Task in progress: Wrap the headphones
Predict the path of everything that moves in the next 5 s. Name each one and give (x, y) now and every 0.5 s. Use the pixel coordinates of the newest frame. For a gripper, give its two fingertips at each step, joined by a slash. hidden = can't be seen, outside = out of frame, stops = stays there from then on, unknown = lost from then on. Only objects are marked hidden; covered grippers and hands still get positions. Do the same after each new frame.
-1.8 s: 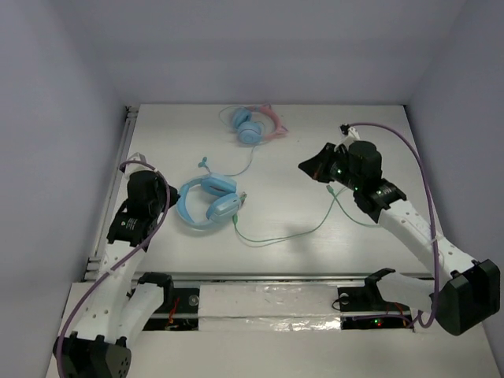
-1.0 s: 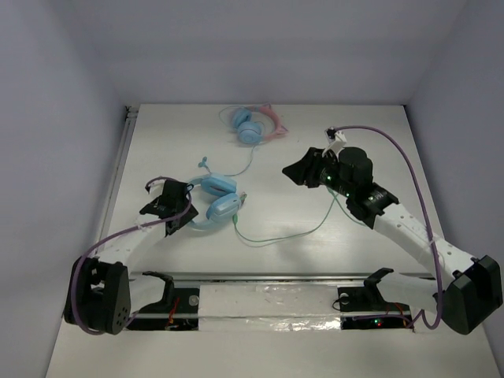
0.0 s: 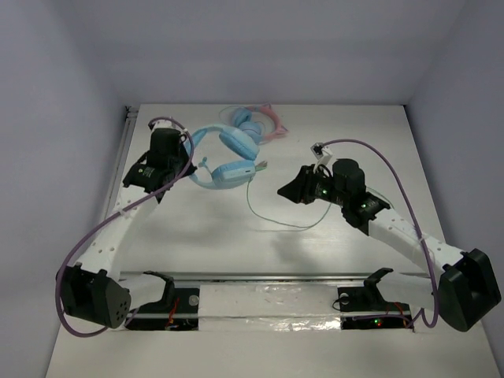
light blue headphones: (224, 158) (225, 134) (220, 110) (215, 91) (209, 125) (208, 156) (227, 161) (233, 140) (232, 125) (246, 146) (246, 201)
green headphone cable: (324, 206) (323, 201) (321, 197) (319, 194) (319, 196) (318, 194) (296, 183) (287, 197) (268, 194) (272, 209) (272, 224)
robot's left gripper: (189, 166)/(192, 165) (196, 134)/(199, 134) (189, 116)/(193, 115) (179, 91)/(182, 90) (181, 125)/(183, 123) (176, 165)/(179, 164) (213, 170)/(215, 169) (220, 143)/(222, 142) (214, 142)/(215, 140) (209, 156)/(212, 155) (217, 188)/(221, 188)
robot's right gripper: (277, 192)/(281, 190) (269, 196)/(279, 190) (271, 209)/(279, 204) (279, 214)/(287, 212) (289, 204)/(289, 204) (301, 149)/(301, 149) (284, 133)/(284, 133) (273, 164)/(273, 164) (243, 196)/(243, 196) (244, 208)/(244, 208) (250, 214)/(250, 214)

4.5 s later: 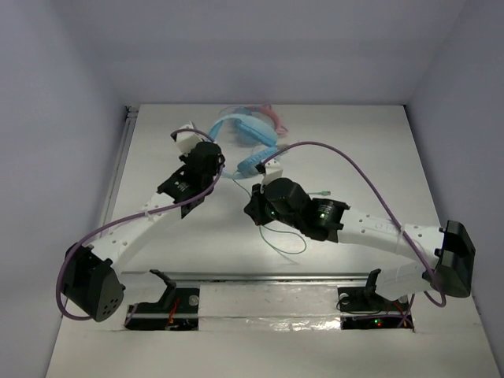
light blue headphones: (246, 146) (246, 201) (258, 217) (259, 212) (259, 211) (260, 206) (262, 190) (262, 168) (259, 150) (253, 137) (247, 124)
green headphone cable: (272, 209) (272, 224) (272, 223) (276, 220) (275, 214) (273, 208) (271, 197) (267, 180) (264, 170) (259, 166) (253, 163)
robot's left gripper: (209, 156)/(212, 155) (217, 188)/(221, 188) (229, 198)/(232, 199) (229, 193)/(232, 194) (233, 193)/(236, 195) (236, 193)/(238, 194) (241, 175)/(244, 175) (242, 155)/(244, 155) (235, 138)/(237, 138) (233, 129)/(235, 128) (221, 119)/(224, 118)
robot's right gripper: (244, 208)/(244, 208) (250, 214)/(250, 214) (262, 202)/(262, 202) (280, 189)/(281, 189) (287, 175)/(291, 174) (296, 176)/(299, 175) (287, 182)/(292, 181) (274, 184)/(281, 181) (260, 194)/(266, 191) (255, 205)/(259, 203) (248, 218)/(248, 218)

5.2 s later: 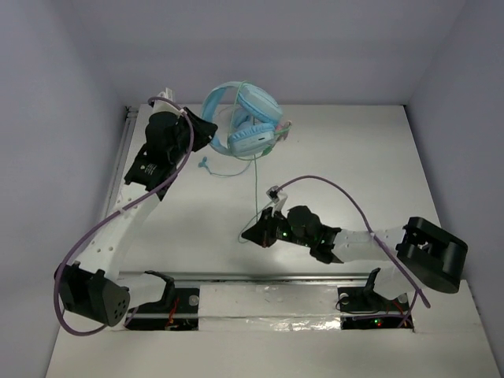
light blue headphones: (245, 119) (244, 137) (251, 177) (256, 213) (261, 223) (267, 224) (269, 220) (267, 207) (268, 194) (272, 185) (274, 177)
green headphone cable: (251, 161) (246, 174) (250, 200) (257, 225) (264, 230) (273, 225) (273, 220) (271, 214) (271, 205) (272, 193) (274, 184)
robot's left gripper: (212, 126)/(215, 125) (207, 146)/(210, 144) (216, 177)/(220, 176) (222, 198)/(226, 199) (236, 202)/(239, 203) (240, 199)/(243, 201) (244, 194)/(246, 196) (240, 181)/(243, 183) (244, 172)/(247, 173) (247, 163)/(250, 163) (248, 159)/(251, 159)
robot's right gripper: (241, 236)/(241, 236) (222, 254)/(222, 254) (233, 253)/(233, 253) (261, 233)/(261, 233) (287, 210)/(287, 210) (303, 189)/(307, 188) (299, 187)/(299, 187) (302, 184)/(302, 184) (292, 187)/(292, 187) (282, 194)/(284, 194) (280, 199)/(281, 199)

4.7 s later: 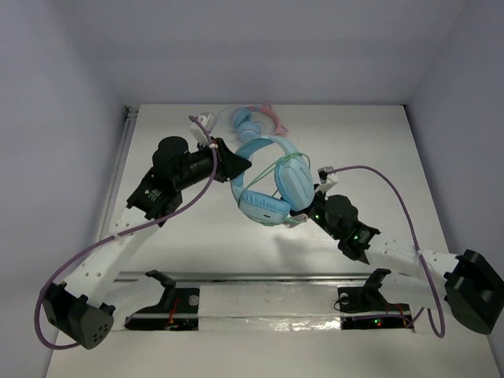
light blue headphones: (273, 182) (275, 174) (271, 159) (264, 157) (270, 164) (267, 169) (265, 177) (268, 194) (272, 205) (279, 205) (282, 206)
green headphone cable: (272, 189) (274, 182) (276, 171) (269, 171) (269, 175) (265, 176) (263, 182) (268, 199) (274, 211) (276, 214) (276, 217)
robot's left gripper: (248, 161)/(251, 162) (249, 155)/(251, 156) (241, 155)/(244, 154) (232, 158)/(235, 156) (238, 166)/(241, 164) (237, 174)/(240, 172) (233, 184)/(236, 182) (235, 200)/(238, 199) (240, 209)/(243, 208) (249, 206)/(252, 205) (250, 207)/(256, 205)
robot's right gripper: (281, 196)/(282, 196) (281, 202)/(281, 202) (282, 208)/(282, 208) (261, 219)/(261, 219) (250, 210)/(250, 210) (245, 201)/(245, 201) (241, 206)/(245, 207) (244, 210)/(251, 212) (251, 208)/(255, 210) (263, 183)/(275, 190) (306, 168)/(307, 169)

